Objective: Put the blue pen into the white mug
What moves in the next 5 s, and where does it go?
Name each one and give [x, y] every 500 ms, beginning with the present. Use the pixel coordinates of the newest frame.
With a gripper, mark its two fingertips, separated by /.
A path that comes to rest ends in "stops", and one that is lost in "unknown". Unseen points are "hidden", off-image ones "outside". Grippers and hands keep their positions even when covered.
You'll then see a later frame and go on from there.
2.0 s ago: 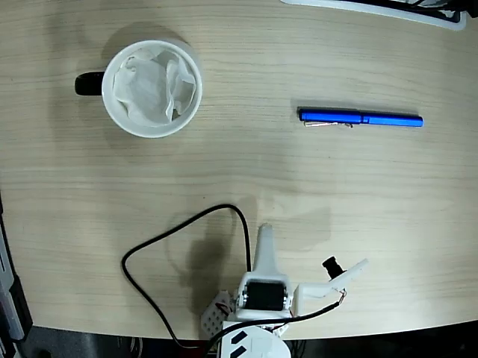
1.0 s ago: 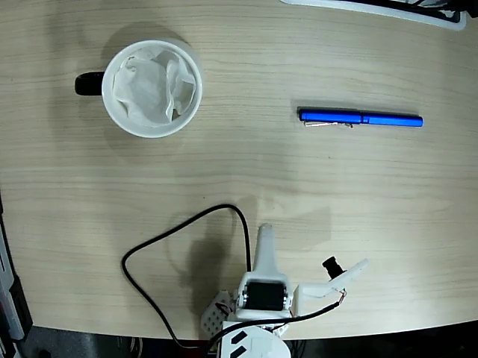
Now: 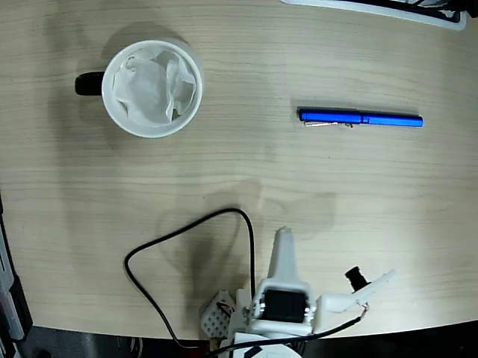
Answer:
blue pen: [361, 118] [361, 118] [361, 118] [361, 118] [361, 118] [361, 119] [360, 121] [360, 121] [363, 114] [325, 111] [228, 124]
white robot gripper: [285, 230]/[283, 229] [321, 184]/[316, 189] [357, 138]/[349, 150] [344, 114]/[334, 143] [336, 103]/[329, 136] [335, 100]/[330, 131] [333, 105]/[329, 127] [331, 107]/[328, 122] [330, 96]/[327, 111] [287, 93]/[283, 102] [186, 122]/[186, 128]

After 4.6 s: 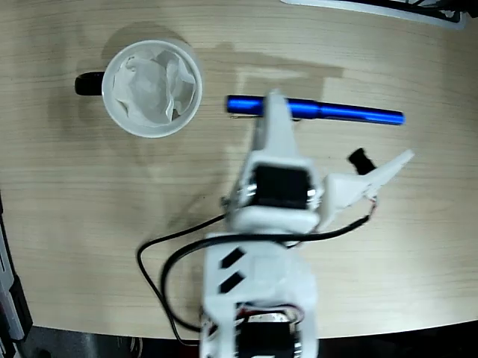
blue pen: [314, 110] [206, 127] [98, 144] [87, 147] [101, 140] [114, 115] [116, 84] stops
white robot gripper: [276, 92]/[272, 100] [163, 129]/[164, 135] [51, 165]/[57, 171] [45, 169]/[47, 175] [68, 154]/[64, 165] [104, 123]/[78, 144] [127, 125]/[93, 140] [150, 183]/[148, 180] [220, 203]/[218, 202] [263, 218]/[262, 219] [261, 223]/[260, 224]

